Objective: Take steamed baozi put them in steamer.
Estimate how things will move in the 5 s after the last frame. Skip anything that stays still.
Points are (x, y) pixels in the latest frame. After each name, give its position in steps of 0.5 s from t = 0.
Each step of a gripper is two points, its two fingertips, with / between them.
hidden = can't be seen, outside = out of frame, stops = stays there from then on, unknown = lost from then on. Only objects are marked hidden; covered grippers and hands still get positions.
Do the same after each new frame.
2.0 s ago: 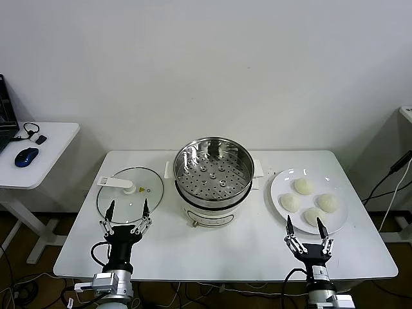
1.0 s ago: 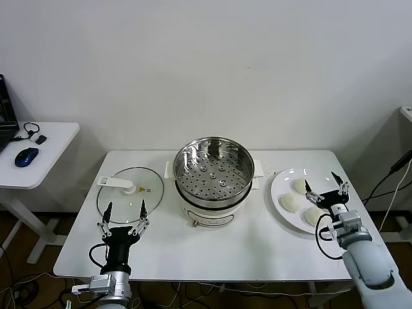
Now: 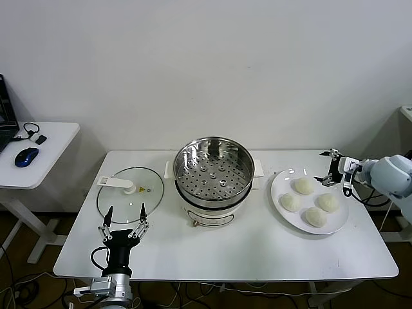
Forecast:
white baozi: (304, 186) (304, 186) (304, 186) (304, 186) (304, 186) (304, 186) (304, 185) (300, 181) (281, 164) (262, 148) (244, 140)
robot's right gripper: (319, 159)/(313, 182) (323, 171)/(323, 193) (310, 171)/(313, 191) (305, 173)/(309, 192) (302, 177)/(307, 196) (302, 178)/(306, 197) (301, 180)/(304, 195) (302, 178)/(306, 192) (301, 161)/(306, 174) (268, 138)/(278, 152) (223, 134)/(237, 145)

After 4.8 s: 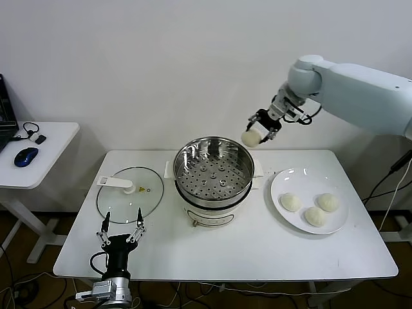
white baozi: (251, 138) (234, 143) (217, 148) (210, 152) (210, 155) stops
robot's right gripper: (241, 134)/(254, 146) (207, 143)/(222, 151) (203, 148)/(218, 154) (202, 150)/(216, 157) (203, 153)/(217, 160) (199, 150)/(219, 160) (210, 144)/(231, 155) (228, 148)/(250, 163) (267, 154)/(281, 175) (290, 169)/(298, 190) (292, 183)/(298, 203)

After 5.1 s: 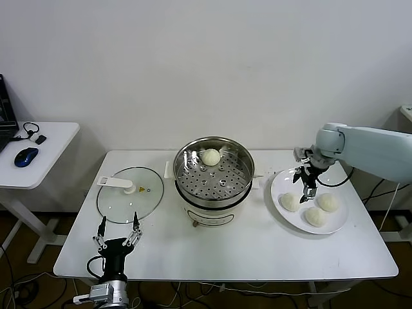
white baozi: (290, 202) (290, 202) (290, 202) (290, 202) (289, 194) (277, 174) (250, 156) (227, 162) (204, 168) (191, 171) (192, 172)
robot's left gripper: (104, 214)/(134, 209) (102, 215)/(132, 210) (101, 215)/(131, 210) (102, 214)/(132, 210) (103, 213)/(133, 208) (106, 210)/(136, 206) stops
robot's right gripper: (292, 185)/(298, 205) (288, 191)/(292, 210) (288, 194)/(292, 213) (289, 198)/(292, 212) (290, 194)/(292, 205) (279, 171)/(282, 182) (243, 149)/(247, 162) (204, 156)/(207, 169) (192, 169)/(194, 180) (191, 164)/(194, 180) (193, 159)/(197, 179)

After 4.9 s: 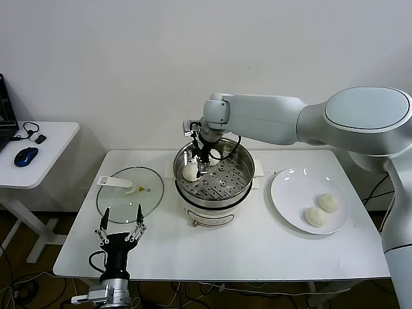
white baozi: (315, 216) (315, 216) (315, 216) (315, 216) (315, 216) (315, 216) (315, 216) (314, 215) (310, 210) (292, 186) (265, 168)
robot's right gripper: (192, 159)/(195, 180) (213, 153)/(218, 173) (260, 161)/(267, 182) (295, 179)/(303, 201) (311, 197)/(319, 220) (313, 204)/(321, 226) (311, 207)/(319, 229) (311, 208)/(318, 229) (310, 211)/(314, 221) (297, 188)/(302, 198) (261, 162)/(269, 173)

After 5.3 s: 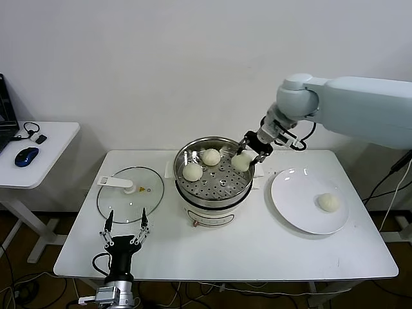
white baozi: (241, 162) (223, 172) (216, 185) (212, 190) stops
robot's left gripper: (111, 208)/(142, 206) (111, 210)/(142, 207) (110, 210)/(141, 207) (110, 210)/(141, 207) (109, 210)/(140, 207) (110, 209)/(141, 206) (109, 209)/(140, 206) (110, 212)/(141, 209) (111, 215)/(142, 212) stops
robot's right gripper: (236, 159)/(248, 170) (216, 169)/(229, 176) (208, 183)/(222, 188) (203, 190)/(220, 194) (203, 184)/(227, 191) (230, 164)/(253, 176) (277, 159)/(294, 178) (307, 173)/(321, 194) (320, 185)/(333, 205) (327, 187)/(338, 207) (328, 192)/(338, 212)

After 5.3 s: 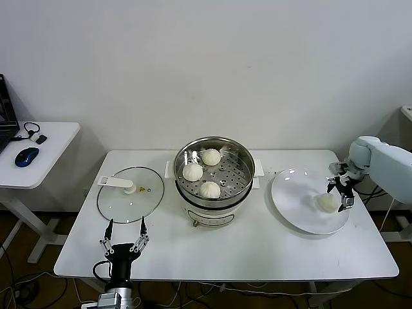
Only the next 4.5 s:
white baozi: (328, 202) (330, 202) (329, 203) (327, 193) (294, 173) (261, 152) (248, 160) (236, 167) (232, 170) (232, 173)
robot's left gripper: (111, 217)/(141, 214) (111, 216)/(141, 213) (111, 216)/(142, 213) (111, 214)/(141, 211) (112, 212)/(143, 209) (110, 209)/(141, 206) (108, 209)/(139, 206) (107, 209)/(138, 205) stops
robot's right gripper: (327, 194)/(337, 214) (326, 195)/(335, 213) (328, 199)/(333, 209) (327, 190)/(332, 201) (302, 163)/(307, 174) (263, 148)/(267, 160) (237, 155)/(241, 167) (234, 163)/(238, 175) (232, 165)/(235, 178) (234, 158)/(239, 179)

